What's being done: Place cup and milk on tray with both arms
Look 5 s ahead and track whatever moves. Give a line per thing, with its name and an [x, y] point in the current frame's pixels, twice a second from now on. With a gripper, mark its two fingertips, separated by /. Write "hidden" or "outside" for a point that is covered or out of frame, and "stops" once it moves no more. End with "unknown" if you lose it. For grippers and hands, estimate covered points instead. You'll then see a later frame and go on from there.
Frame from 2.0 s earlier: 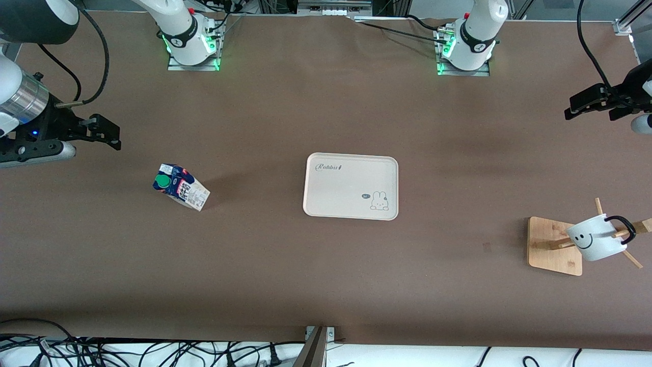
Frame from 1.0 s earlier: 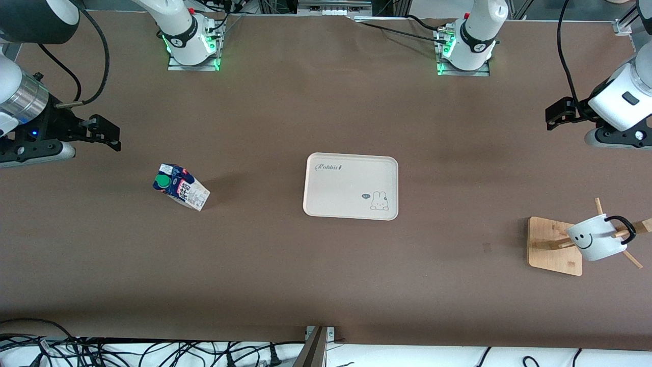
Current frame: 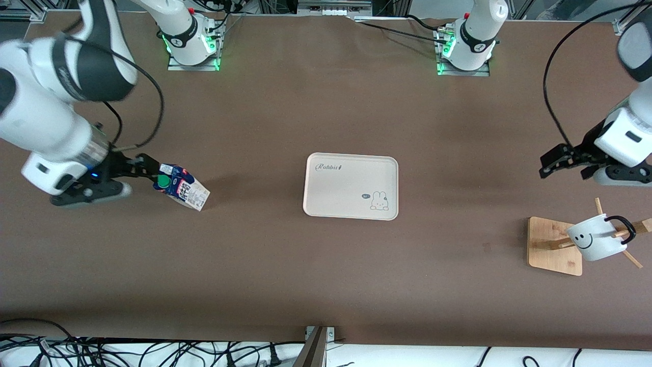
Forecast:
blue and white milk carton: [182, 187] [182, 187] [182, 187] [183, 187] [184, 187] [201, 186] [252, 181] [303, 176] [313, 174] [318, 172] [320, 171]
robot's left gripper: [542, 174]/[580, 175] [530, 187]/[565, 187] [524, 200]/[558, 200] [522, 202]/[554, 200] [527, 203]/[560, 202] [529, 203]/[563, 202] [534, 213]/[568, 211] [538, 224]/[572, 222] [547, 233]/[583, 231] [554, 237]/[590, 235] [555, 238]/[592, 235]
robot's right gripper: [114, 185]/[152, 178] [157, 204]/[189, 198] [143, 200]/[175, 197] [146, 190]/[177, 193] [157, 180]/[182, 184] [167, 179]/[181, 181] [218, 169]/[232, 171] [292, 157]/[306, 160] [309, 158]/[322, 160] [312, 158]/[326, 159] [304, 159]/[333, 163]

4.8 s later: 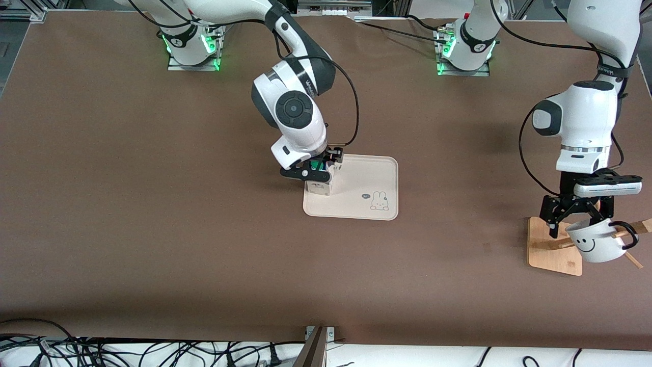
white smiley mug: [600, 240] [599, 238] [600, 240] [605, 246] [607, 250] [596, 248] [585, 246] [561, 244] [509, 232] [481, 217] [459, 206]
robot's left gripper: [555, 238]/[591, 235] [561, 241]/[598, 238] [564, 242]/[598, 239] [575, 245]/[581, 245] [576, 244]/[580, 244] [572, 243]/[576, 243] [565, 238]/[569, 238] [539, 234]/[542, 234] [486, 218]/[489, 218] [463, 199]/[466, 200] [456, 186]/[459, 187]
robot's right gripper: [307, 158]/[331, 161] [295, 166]/[326, 171] [229, 166]/[264, 170] [156, 144]/[193, 145] [119, 130]/[156, 128] [88, 127]/[126, 122] [80, 127]/[119, 122] [68, 127]/[108, 123] [70, 134]/[109, 130] stops

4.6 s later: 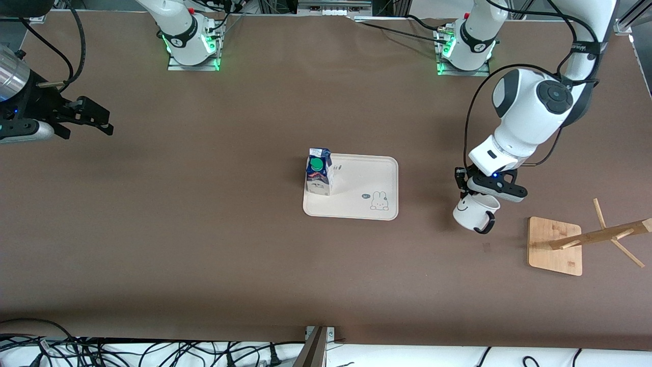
white smiley mug: [476, 213] [454, 204] [432, 194] [410, 185] [399, 182] [389, 180] stops
robot's left gripper: [461, 196]/[464, 197] [450, 183]/[453, 184] [415, 176]/[418, 177] [394, 169]/[397, 170] [384, 168]/[386, 169] [375, 166]/[377, 167] [370, 163]/[372, 165] [371, 164]/[373, 166] [366, 168]/[376, 174] [367, 168]/[393, 183] [431, 150]/[466, 162]

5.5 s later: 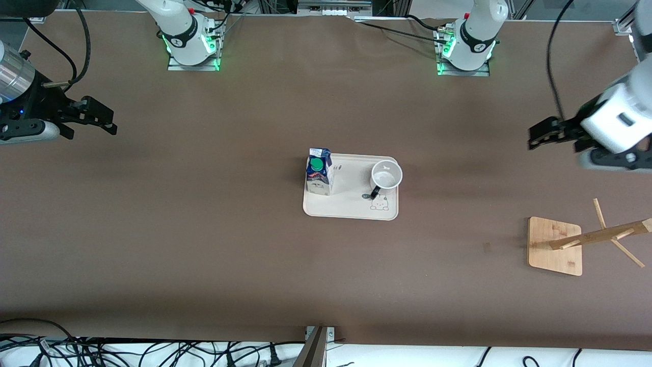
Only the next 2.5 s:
robot's left gripper: [530, 145]/[572, 148] [540, 137]/[581, 139] [555, 148]/[596, 148] [565, 135]/[607, 135] [573, 134]/[614, 132] [567, 130]/[608, 129]

